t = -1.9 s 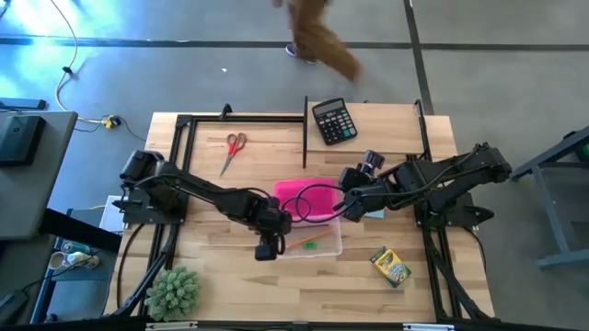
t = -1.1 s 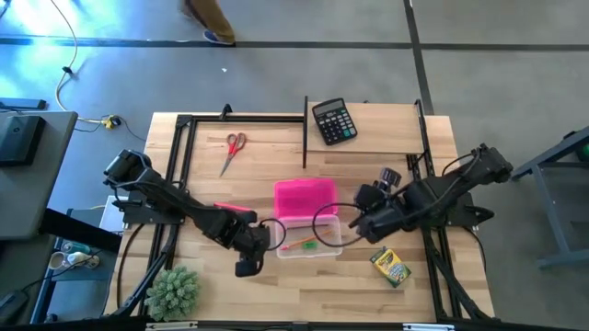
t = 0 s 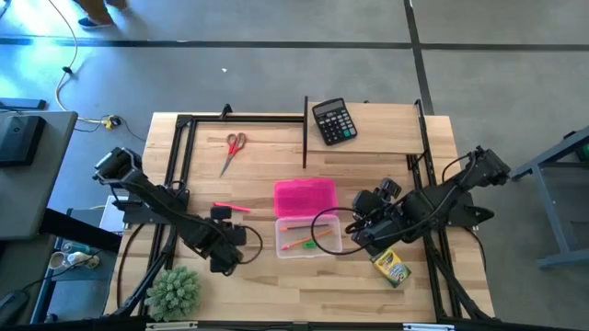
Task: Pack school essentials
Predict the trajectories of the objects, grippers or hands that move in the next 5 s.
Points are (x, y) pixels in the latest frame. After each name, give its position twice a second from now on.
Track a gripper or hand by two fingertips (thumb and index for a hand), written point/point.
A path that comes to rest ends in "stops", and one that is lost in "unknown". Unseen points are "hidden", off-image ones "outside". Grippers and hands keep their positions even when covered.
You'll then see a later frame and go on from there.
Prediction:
pink marker: (232, 207) (232, 207) (232, 207) (232, 207) (232, 207) (232, 207) (232, 207) (233, 208) (236, 211) (248, 215) (286, 219)
human hand: outside outside outside outside outside outside (76, 286)/(82, 293) (82, 277)/(89, 282) (90, 263)/(100, 262) (87, 294)/(96, 293) outside
robot's left gripper: (232, 234)/(231, 242) (222, 214)/(222, 221) (221, 202)/(220, 211) (220, 200)/(219, 210) (226, 202)/(225, 211) (224, 202)/(223, 211) (223, 204)/(223, 211) (224, 208)/(224, 210) (227, 212)/(227, 214) (244, 217)/(244, 219) (284, 220)/(283, 223)

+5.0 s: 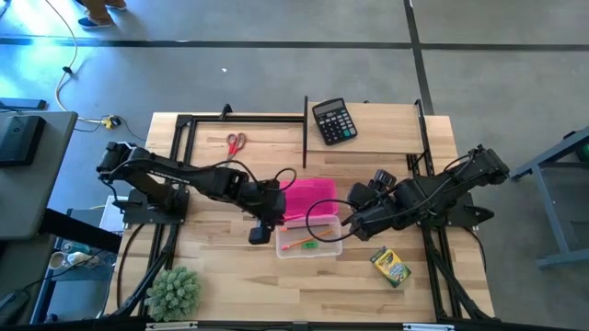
pink marker: (286, 219) (300, 226) (301, 228) (302, 230) stops
robot's left gripper: (284, 220)/(283, 223) (293, 229)/(293, 232) (294, 233)/(293, 238) (294, 231)/(293, 240) (290, 229)/(288, 238) (284, 234)/(282, 242) (271, 228)/(269, 237) (256, 207)/(254, 216) (246, 196)/(245, 204) (242, 192)/(241, 200) (241, 189)/(241, 197)
robot's right gripper: (353, 210)/(361, 195) (353, 210)/(361, 195) (353, 210)/(361, 195) (354, 211)/(361, 196) (362, 214)/(370, 199) (371, 221)/(379, 208) (374, 224)/(383, 212) (370, 205)/(380, 192) (371, 184)/(383, 173) (375, 180)/(385, 168) (381, 188)/(390, 178)

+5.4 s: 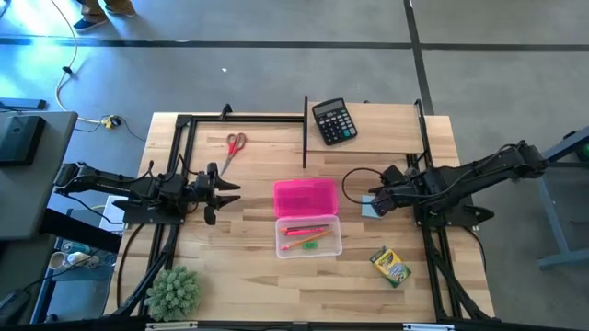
blue sticky note pad: (373, 207) (373, 207) (373, 207) (373, 207) (373, 207) (373, 207) (373, 207) (373, 207) (372, 205) (350, 209) (329, 213)
robot's right gripper: (375, 194)/(384, 187) (369, 196)/(380, 192) (366, 203)/(378, 202) (362, 204)/(383, 205) (360, 206)/(382, 207) (361, 208)/(383, 210) (360, 208)/(382, 211) (363, 211)/(383, 214) (363, 212)/(381, 214) (351, 211)/(368, 209) (328, 221)/(341, 207)

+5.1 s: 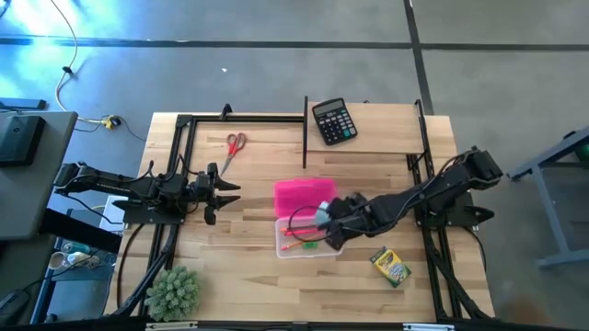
blue sticky note pad: (325, 214) (320, 232) (319, 238) stops
robot's left gripper: (241, 189)/(241, 197) (241, 189)/(241, 197) (241, 189)/(241, 197) (241, 189)/(241, 197) (241, 189)/(241, 197) (241, 189)/(241, 197) (240, 183)/(241, 191) (236, 169)/(238, 181) (229, 132)/(237, 142) (221, 117)/(232, 121) (226, 122)/(236, 126)
robot's right gripper: (325, 227)/(335, 211) (322, 251)/(322, 232) (322, 250)/(323, 227) (319, 236)/(321, 211) (330, 207)/(336, 181) (345, 201)/(352, 176) stops

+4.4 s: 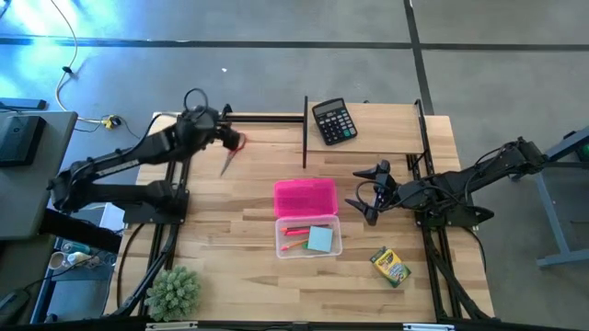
robot's left gripper: (220, 116)/(231, 121) (228, 120)/(238, 124) (229, 134)/(239, 137) (230, 141)/(240, 144) (233, 139)/(242, 141) (231, 140)/(240, 142) (231, 141)/(240, 143) (231, 142)/(241, 145) (235, 144)/(239, 146) stops

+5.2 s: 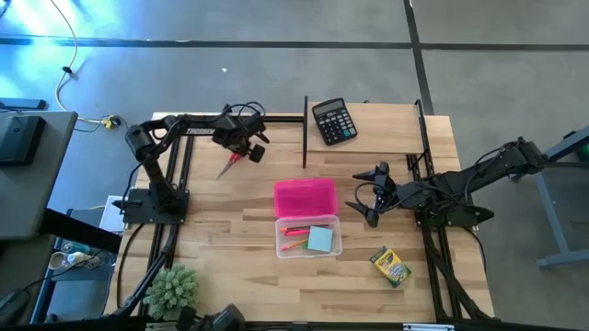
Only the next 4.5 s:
red-handled scissors: (236, 157) (238, 159) (238, 159) (238, 159) (238, 159) (239, 157) (242, 165) (260, 190) (285, 216) (297, 236)
robot's left gripper: (241, 150)/(242, 150) (248, 150)/(248, 150) (252, 149)/(256, 150) (249, 147)/(254, 150) (247, 152)/(252, 154) (251, 154)/(252, 155) (253, 162)/(254, 162) (278, 190)/(278, 191) (308, 216)/(308, 217) (319, 236)/(319, 237)

